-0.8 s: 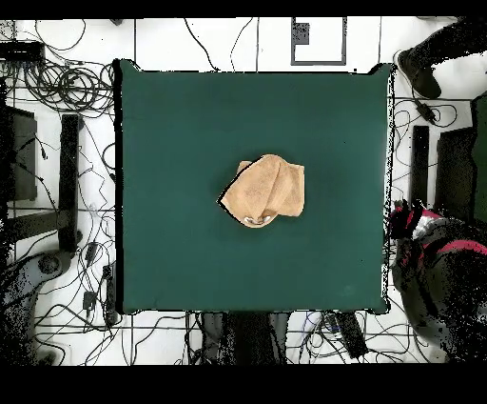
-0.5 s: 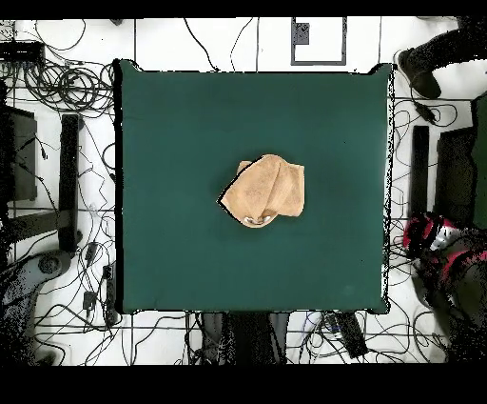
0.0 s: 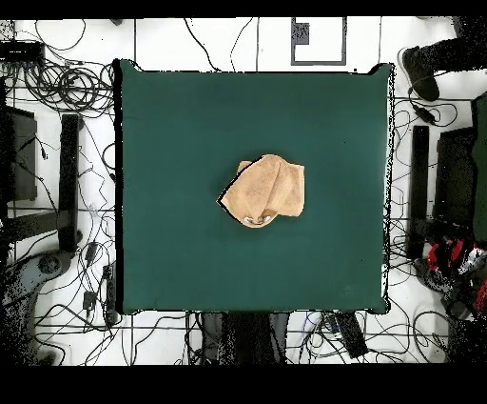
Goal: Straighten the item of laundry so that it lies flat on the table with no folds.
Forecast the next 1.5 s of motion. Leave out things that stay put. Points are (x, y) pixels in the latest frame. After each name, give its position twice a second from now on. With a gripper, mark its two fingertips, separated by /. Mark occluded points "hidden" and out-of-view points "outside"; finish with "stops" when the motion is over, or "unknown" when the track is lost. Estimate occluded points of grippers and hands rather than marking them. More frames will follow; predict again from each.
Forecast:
gripper: (450, 241)/(470, 251) (442, 243)/(463, 253) (417, 247)/(438, 256) (412, 243)/(431, 252)

